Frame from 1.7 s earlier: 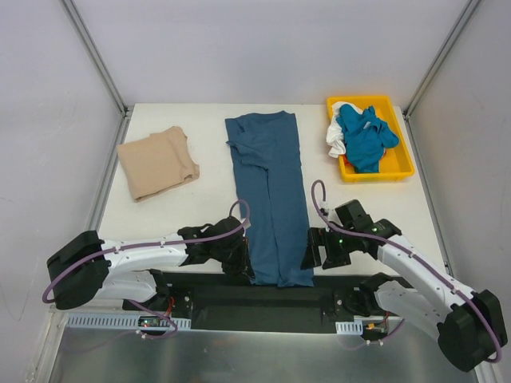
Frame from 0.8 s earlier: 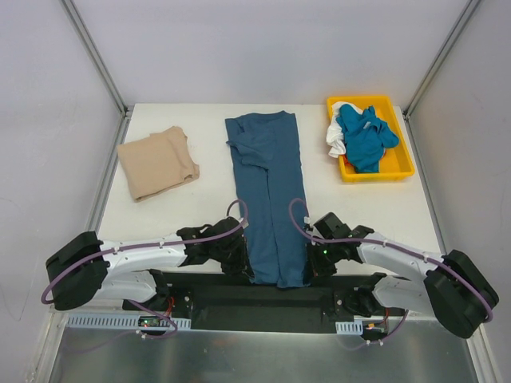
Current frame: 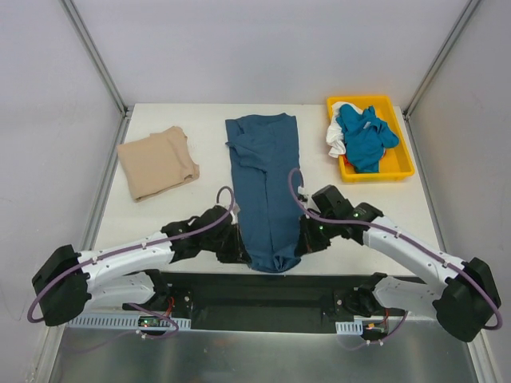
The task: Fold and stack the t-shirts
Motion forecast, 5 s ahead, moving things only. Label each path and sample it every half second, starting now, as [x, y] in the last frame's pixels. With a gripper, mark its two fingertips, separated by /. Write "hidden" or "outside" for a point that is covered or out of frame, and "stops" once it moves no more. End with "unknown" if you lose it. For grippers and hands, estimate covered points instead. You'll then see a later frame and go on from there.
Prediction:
dark blue t-shirt: [266, 190] [264, 171] [263, 167] [263, 165] [263, 165] [260, 157] [259, 155] [258, 153] [258, 153] [257, 155] [254, 160]
robot's left gripper: [250, 259]/[251, 259] [245, 193]/[245, 193] [242, 180]/[243, 179] [229, 181]/[250, 171] [211, 214]/[232, 204] [207, 223]/[227, 213] [207, 227]/[226, 216] [222, 200]/[229, 196] [243, 189]/[243, 189] [242, 191]/[242, 191] [241, 197]/[241, 197]
robot's right gripper: [296, 255]/[296, 255] [291, 193]/[291, 193] [288, 173]/[288, 173] [275, 168]/[297, 170] [257, 192]/[279, 189] [249, 176]/[270, 175] [257, 130]/[278, 131] [250, 154]/[269, 156] [242, 162]/[260, 167] [240, 175]/[258, 178] [231, 161]/[250, 163]

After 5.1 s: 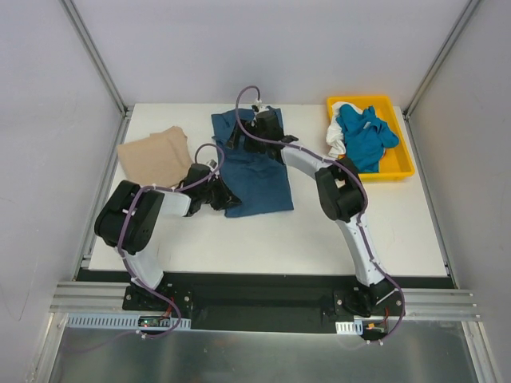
dark blue t-shirt: [252, 162] [251, 166] [251, 167] [250, 167] [250, 168] [250, 168] [250, 168] [250, 168] [252, 180] [253, 188] [253, 189]
robot's left gripper: [240, 202]/[240, 202] [237, 206]/[237, 206] [236, 207]/[237, 207] [235, 208]/[236, 207] [216, 195]/[236, 187] [201, 227]/[222, 216] [216, 222]/[224, 217] [222, 219]/[223, 219] [222, 225]/[223, 225] [217, 217]/[217, 217] [215, 183]/[216, 183]
robot's right gripper: [227, 144]/[246, 147] [241, 125]/[261, 126] [230, 181]/[247, 183] [243, 149]/[260, 154] [274, 152]/[297, 150] [285, 202]/[306, 203] [277, 213]/[295, 216] [282, 218]/[285, 219] [287, 229]/[287, 229] [294, 222]/[294, 222] [292, 186]/[292, 186]

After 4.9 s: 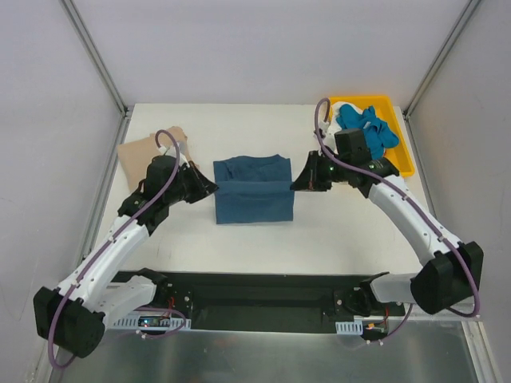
dark blue t-shirt: [253, 190] [252, 181] [255, 174] [259, 173] [263, 174] [262, 174] [260, 179] [263, 197] [265, 205] [266, 202] [255, 188]
robot's left gripper: [216, 186]/[216, 185] [215, 157]/[216, 156] [226, 143]/[227, 143] [233, 143]/[233, 143] [233, 142]/[245, 136] [228, 154]/[247, 144] [236, 185]/[255, 176] [237, 226]/[257, 220] [219, 211]/[242, 203] [235, 205]/[238, 203] [228, 183]/[229, 183]
robot's right gripper: [293, 188]/[293, 188] [287, 156]/[287, 156] [289, 150]/[289, 150] [291, 151]/[291, 151] [295, 151]/[302, 157] [273, 154]/[290, 161] [265, 171]/[281, 178] [273, 199]/[291, 205] [302, 185]/[327, 184] [318, 193]/[346, 193] [324, 198]/[352, 197]

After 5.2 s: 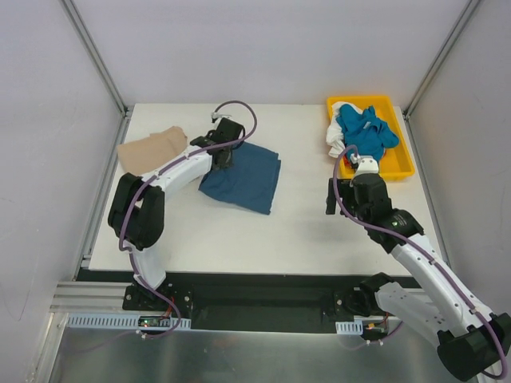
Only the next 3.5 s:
dark blue t-shirt: [244, 176] [204, 156] [176, 141] [160, 145] [156, 158] stops
robot's left gripper: [218, 162]/[219, 162] [181, 139]/[182, 139] [164, 121]/[165, 121] [136, 132]/[137, 132] [134, 156]/[135, 156] [120, 152]/[147, 146] [165, 163]/[192, 155] [162, 209]/[186, 199]
robot's right gripper: [328, 199]/[357, 199] [334, 201]/[363, 201] [335, 201]/[364, 202] [335, 203]/[364, 203] [335, 203]/[364, 204] [336, 202]/[365, 204] [338, 202]/[365, 207] [335, 203]/[361, 208]

